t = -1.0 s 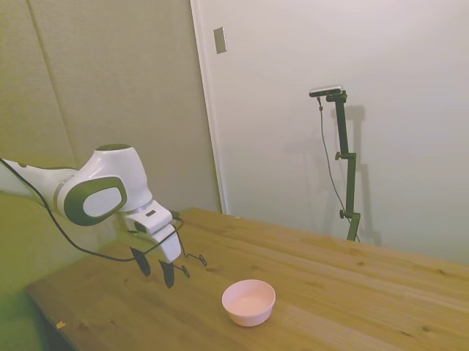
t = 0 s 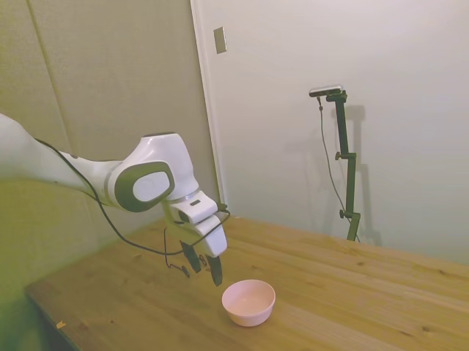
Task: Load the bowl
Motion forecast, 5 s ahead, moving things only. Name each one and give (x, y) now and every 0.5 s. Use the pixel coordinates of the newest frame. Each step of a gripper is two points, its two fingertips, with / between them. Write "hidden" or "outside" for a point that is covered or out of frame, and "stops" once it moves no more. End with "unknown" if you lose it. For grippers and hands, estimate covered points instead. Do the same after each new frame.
pink bowl: (248, 303) (248, 303) (249, 303) (250, 303) (252, 305) (254, 294) (237, 253) (211, 235) (194, 235) (185, 238) (183, 243)
robot gripper: (198, 272)/(218, 285) (225, 284)/(245, 298) (230, 289)/(246, 302) (233, 293)/(247, 304) (239, 298)/(245, 303) (238, 287)/(241, 289) (220, 244)/(222, 246) (195, 226)/(197, 228) (179, 223)/(181, 226) (171, 225)/(173, 227) (169, 229)/(171, 232)

